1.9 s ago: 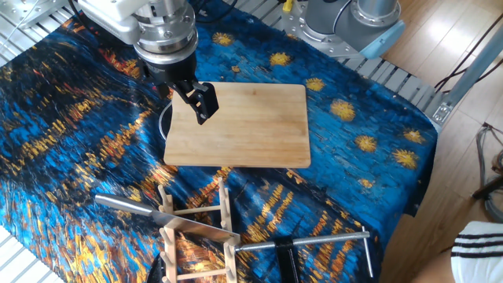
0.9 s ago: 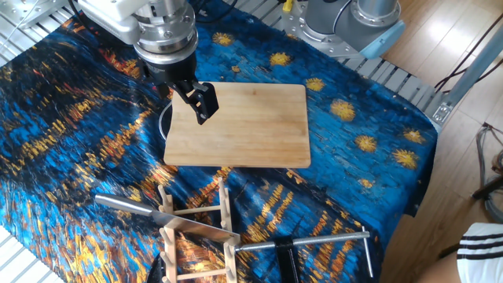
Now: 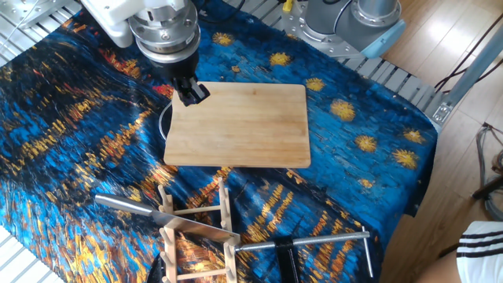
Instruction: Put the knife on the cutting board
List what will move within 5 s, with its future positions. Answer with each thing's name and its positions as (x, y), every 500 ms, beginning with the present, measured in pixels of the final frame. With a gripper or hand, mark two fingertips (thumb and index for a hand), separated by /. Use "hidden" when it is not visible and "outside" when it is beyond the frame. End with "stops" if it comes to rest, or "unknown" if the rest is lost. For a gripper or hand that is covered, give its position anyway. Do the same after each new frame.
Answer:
gripper: (188, 98)/(188, 98) (192, 101)/(191, 101) (190, 110)/(190, 110) (189, 115)/(189, 114) (189, 115)/(189, 115) (189, 117)/(189, 117) (192, 119)/(192, 119) (197, 125)/(192, 120) (194, 160)/(184, 147) (195, 185)/(184, 171) (198, 193)/(181, 176)

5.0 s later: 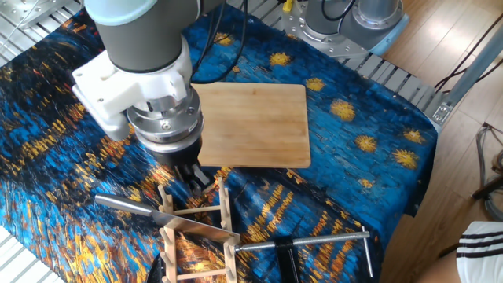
gripper: (198, 193)/(182, 175) (193, 207)/(178, 189) (189, 224)/(176, 204) (187, 226)/(176, 207) (178, 223)/(171, 205) (178, 227)/(172, 208) (182, 229)/(176, 211) (184, 225)/(179, 209) (184, 224)/(180, 209) (184, 226)/(180, 213) (182, 222)/(181, 218)

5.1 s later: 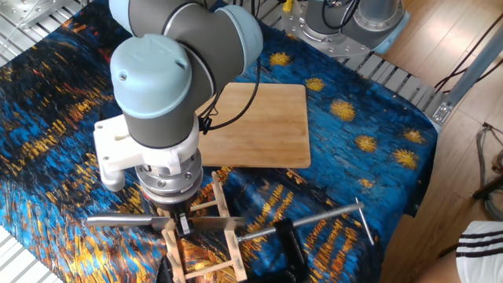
steel cleaver knife: (170, 222) (168, 224) (163, 218) (168, 210) (170, 198) (167, 181) (166, 169) (170, 159) (173, 137) (176, 116) (180, 101)
gripper: (182, 221)/(181, 219) (180, 219)/(180, 218) (174, 213)/(174, 213) (179, 204)/(179, 204) (183, 188)/(182, 187) (178, 164)/(178, 163) (173, 153)/(173, 152) (176, 154)/(175, 153) (177, 132)/(177, 132) (182, 97)/(181, 97) (184, 87)/(183, 87)

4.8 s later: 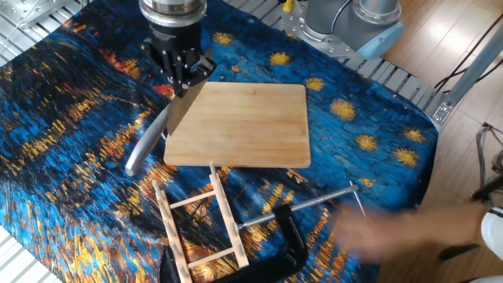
steel cleaver knife: (178, 107) (184, 92) (191, 82) (196, 86) (199, 97) (205, 100) (214, 96) (215, 105) (216, 112) (215, 114) (215, 117)
black C-clamp with steel screw: (271, 241) (275, 252) (276, 261) (273, 266) stops
human hand: (344, 253)/(333, 237) (342, 248)/(334, 235) (338, 245)/(334, 236) (335, 245)/(333, 236) (334, 241)/(337, 232) stops
gripper: (183, 92)/(182, 91) (186, 84)/(185, 84) (196, 64)/(195, 64) (202, 67)/(202, 67) (204, 78)/(203, 78) (207, 92)/(207, 92) (217, 85)/(216, 84) (221, 91)/(221, 91) (220, 102)/(220, 102) (219, 108)/(219, 108) (218, 109)/(218, 108)

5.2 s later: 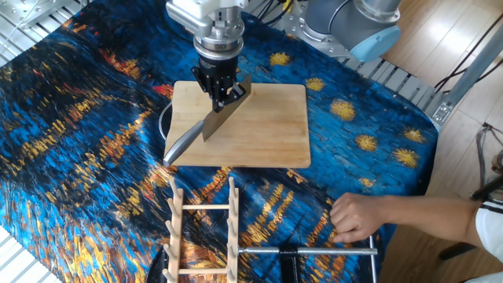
steel cleaver knife: (215, 117) (215, 123) (217, 127) (223, 129) (230, 131) (233, 134) stops
gripper: (220, 110)/(217, 108) (227, 112)/(214, 106) (228, 114)/(215, 108) (235, 122)/(220, 115) (243, 127)/(226, 119) (247, 135)/(231, 127) (248, 139)/(232, 130) (239, 129)/(225, 121) (224, 95)/(210, 88) (219, 93)/(202, 84) (220, 71)/(200, 62)

